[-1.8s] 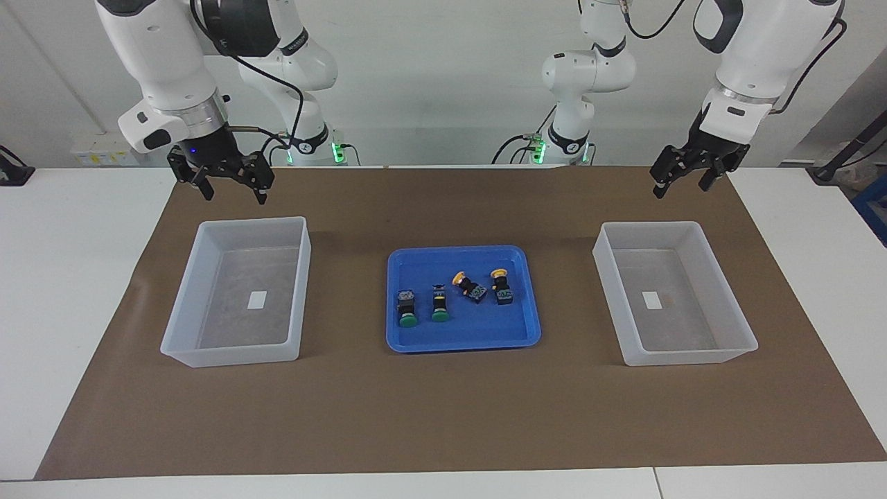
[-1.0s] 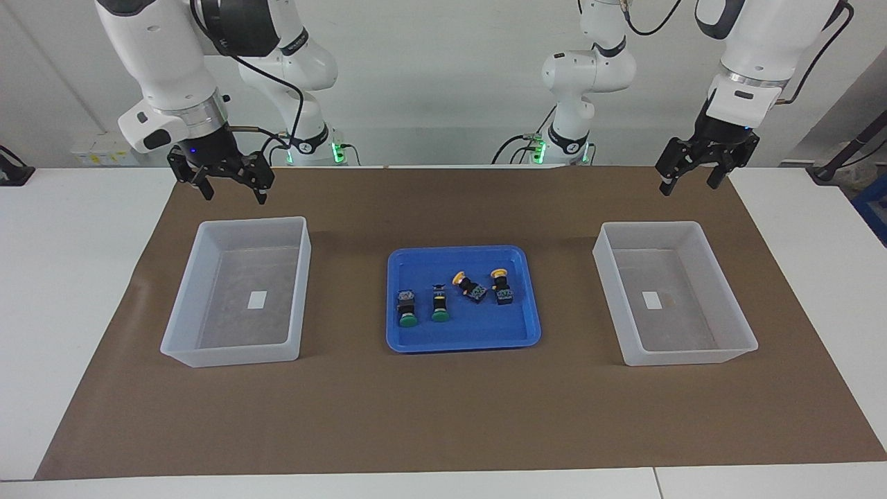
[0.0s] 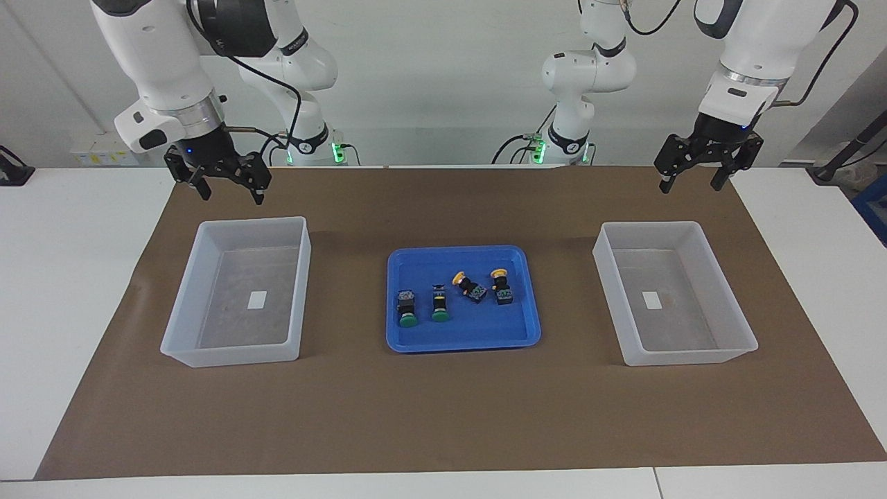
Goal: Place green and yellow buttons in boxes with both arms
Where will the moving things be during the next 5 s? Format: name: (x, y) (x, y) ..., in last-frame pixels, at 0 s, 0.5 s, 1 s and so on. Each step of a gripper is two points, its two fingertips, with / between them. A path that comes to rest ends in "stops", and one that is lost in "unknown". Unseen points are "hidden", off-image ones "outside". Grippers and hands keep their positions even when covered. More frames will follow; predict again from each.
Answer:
yellow push button: (502, 286) (502, 286) (502, 286) (502, 286) (502, 286) (502, 286) (504, 286) (509, 288) (546, 290) (621, 292) (667, 300)
robot's left gripper: (667, 189)/(715, 186) (647, 205)/(693, 203) (564, 236)/(603, 232) (523, 263)/(559, 258) (505, 270)/(539, 266) (494, 283)/(527, 278) (495, 290)/(511, 287) (497, 291)/(509, 289) (535, 289)/(548, 287) (615, 290)/(629, 288) (666, 290)/(683, 289)
robot's right gripper: (208, 196)/(257, 201) (210, 196)/(259, 200) (212, 196)/(261, 200) (212, 198)/(261, 202) (212, 200)/(261, 204) (212, 206)/(261, 209) (241, 215)/(289, 219) (275, 238)/(321, 242) (327, 269)/(370, 271) (372, 287)/(403, 288) (388, 294)/(414, 294)

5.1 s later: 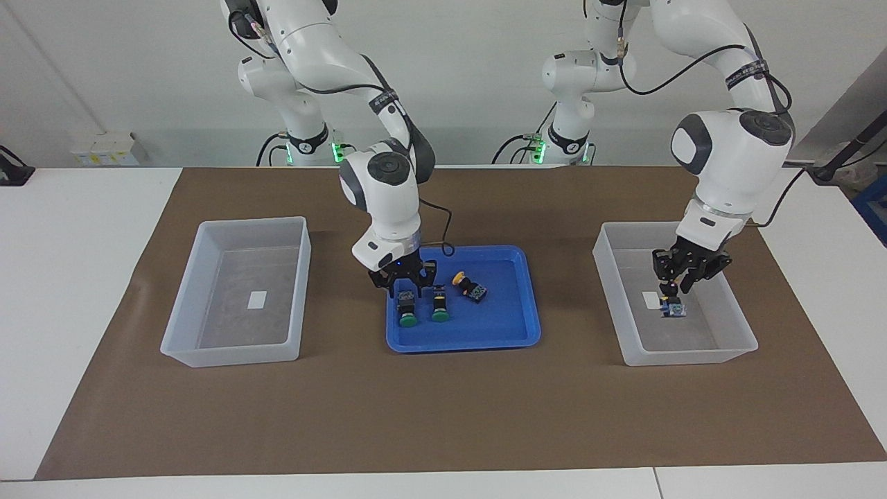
green push button: (406, 308) (406, 308) (406, 308) (406, 308) (407, 309) (332, 291) (279, 282) (249, 285) (247, 307) stops
yellow push button: (671, 302) (642, 315) stops
yellow push button: (470, 287) (470, 287) (470, 287) (470, 287) (470, 287) (470, 287) (470, 287) (470, 287) (483, 294) (526, 303) (596, 302)
robot's left gripper: (667, 290)/(684, 290) (661, 290)/(696, 290) (604, 292)/(636, 288) (557, 293)/(584, 285) (520, 295)/(542, 283) (479, 289)/(499, 276) (454, 290)/(473, 276) (459, 289)/(467, 283) (466, 294)/(474, 287) (512, 305)/(520, 298) (583, 299)/(593, 292)
robot's right gripper: (392, 295)/(418, 295) (392, 299)/(418, 299) (397, 300)/(422, 300) (398, 301)/(421, 301) (393, 299)/(409, 300) (326, 277)/(344, 280) (265, 271)/(283, 272) (242, 286)/(260, 285) (240, 305)/(257, 304) (218, 300)/(260, 297) (266, 277)/(310, 276)

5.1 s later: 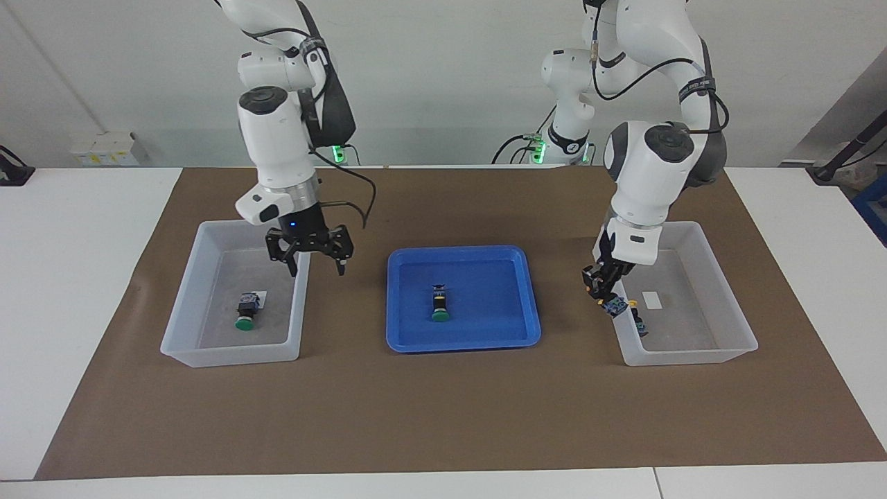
green push button: (439, 304) (439, 304) (439, 304) (439, 304) (410, 303) (333, 298) (269, 288) (230, 286) (227, 298) (226, 304) (221, 307)
yellow push button: (610, 301) (658, 297) (682, 291) (712, 275) (686, 292) stops
robot's left gripper: (593, 297)/(603, 291) (642, 287)/(656, 285) (670, 280)/(684, 279) (703, 260)/(716, 260) (705, 252)/(746, 251) (702, 249)/(745, 248) (689, 229)/(732, 231) (665, 212)/(713, 216) (665, 209)/(714, 212) (668, 207)/(717, 210) (652, 205)/(701, 208)
robot's right gripper: (288, 275)/(332, 273) (389, 282)/(430, 279) (419, 295)/(458, 289) (423, 302)/(451, 298) (408, 301)/(421, 300) (332, 293)/(347, 295) (261, 281)/(276, 282) (218, 279)/(232, 280) (222, 294)/(236, 294) (221, 300)/(235, 300) (209, 300)/(242, 300)

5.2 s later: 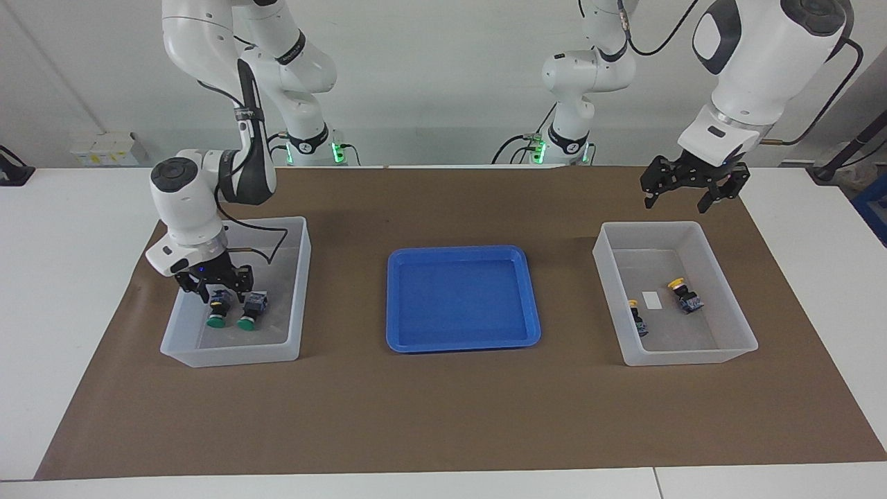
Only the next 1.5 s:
robot's right gripper: (204, 298)/(237, 298) (187, 288)/(225, 290) (191, 252)/(236, 259) (202, 211)/(249, 219)

